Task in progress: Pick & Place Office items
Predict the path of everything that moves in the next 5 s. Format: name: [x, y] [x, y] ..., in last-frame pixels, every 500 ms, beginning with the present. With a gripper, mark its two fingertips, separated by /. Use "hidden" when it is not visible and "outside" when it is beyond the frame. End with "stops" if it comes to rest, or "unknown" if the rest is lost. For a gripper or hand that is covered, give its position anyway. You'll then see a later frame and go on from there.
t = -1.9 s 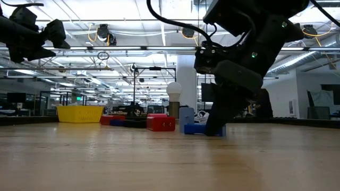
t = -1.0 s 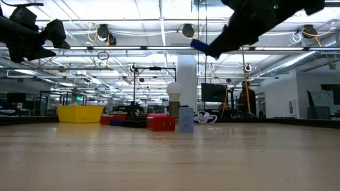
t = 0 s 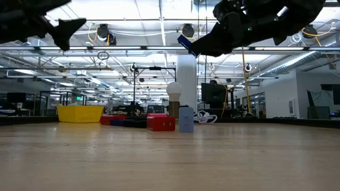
blue rectangular office item: [188, 46] [185, 48] [187, 58] [189, 57] [189, 56] [189, 56] [189, 58] [180, 59] [135, 52] [98, 59] [79, 84]
robot's left gripper: [86, 20]/outside [84, 17]/outside [109, 38]/[106, 15] [152, 48]/[159, 29] [179, 60]/[189, 43] [184, 59]/[192, 41] [186, 55]/[189, 48] [183, 52]/[185, 49] [139, 40]/[142, 38] [96, 55]/[99, 55] [82, 79]/[86, 79]
robot's right gripper: [189, 46]/[189, 49] [186, 50]/[185, 52] [188, 60]/[188, 60] [191, 61]/[191, 58] [190, 59]/[191, 55] [191, 60]/[192, 56] [191, 62]/[192, 58] [190, 60]/[193, 57] [188, 59]/[189, 60] [194, 49]/[192, 56] [198, 49]/[196, 57]

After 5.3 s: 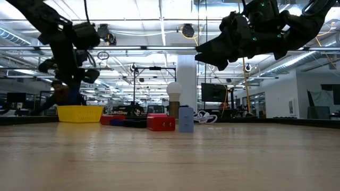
blue rectangular office item: [74, 94] [74, 108] hidden hidden hidden hidden hidden hidden hidden hidden hidden
robot's left gripper: [76, 89]/[79, 89] [78, 99]/[82, 100] [74, 99]/[81, 101] [85, 94]/[96, 93] [92, 54]/[99, 48] [97, 47]/[98, 36] [98, 44]/[98, 33] stops
robot's right gripper: [197, 48]/[195, 56] [197, 49]/[195, 56] [197, 49]/[195, 57] [197, 49]/[195, 56] [197, 47]/[195, 55] [199, 40]/[195, 49] [194, 62]/[190, 69] [189, 106]/[185, 105] [192, 110]/[187, 107] [189, 120]/[185, 118] [181, 114]/[181, 115]

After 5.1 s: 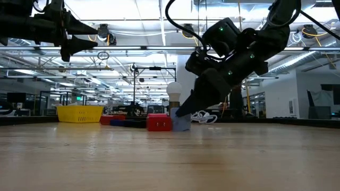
light blue wall charger: [181, 119] [181, 119] [180, 111] [184, 82] [200, 53] hidden hidden hidden hidden hidden hidden
robot's right gripper: [180, 113]/[181, 115] [180, 113]/[181, 114] [179, 104]/[180, 106] [183, 75]/[184, 81] [200, 43]/[197, 54] outside outside outside outside outside outside

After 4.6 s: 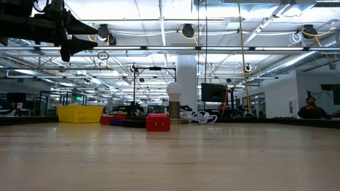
robot's left gripper: [98, 44]/[98, 32] [98, 44]/[98, 32] [98, 44]/[98, 32] [98, 43]/[98, 31] [100, 50]/[100, 36] [104, 97]/[110, 87] [118, 101]/[116, 104] [112, 109]/[112, 117] [116, 101]/[121, 106] [124, 107]/[124, 109] [117, 123]/[117, 125]
robot's right gripper: outside outside outside/[239, 11] [205, 2]/[201, 22] [200, 55]/[200, 67] [199, 58]/[200, 69] [199, 57]/[200, 69] [200, 56]/[199, 69] stops

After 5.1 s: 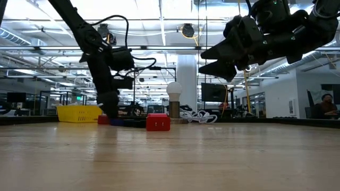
orange-red wall charger: [108, 119] [109, 119] [109, 119] [109, 119] [124, 97] [139, 75] [157, 64] [171, 63] [177, 57] [181, 50] [182, 51]
robot's left gripper: [115, 120]/[115, 124] [107, 115]/[109, 118] [103, 121]/[106, 124] [103, 123]/[108, 126] [107, 115]/[110, 118] [135, 76]/[134, 84] [155, 55]/[155, 65] [172, 57]/[171, 70] [173, 44]/[174, 56] [177, 45]/[178, 57] [177, 45]/[180, 58]
robot's right gripper: [202, 56]/[200, 70] [203, 59]/[201, 71] [202, 58]/[201, 72] [202, 58]/[200, 71] [202, 57]/[200, 71] [199, 45]/[198, 62] [186, 48]/[190, 63] [180, 47]/[185, 62] [180, 49]/[185, 64] [180, 43]/[183, 59] [182, 49]/[182, 55]

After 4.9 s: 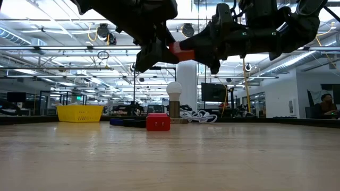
robot's left gripper: [177, 45]/[179, 58] [169, 20]/[179, 31] outside [186, 13]/outside [185, 19]/[188, 0] [184, 21]/[187, 3] [184, 21]/[187, 3] [184, 21]/[187, 3] [184, 22]/[188, 2] [183, 24]/outside [179, 32]/[186, 12]
robot's right gripper: [181, 46]/[182, 54] [191, 36]/[190, 43] outside outside outside outside outside outside outside outside outside/[229, 3]

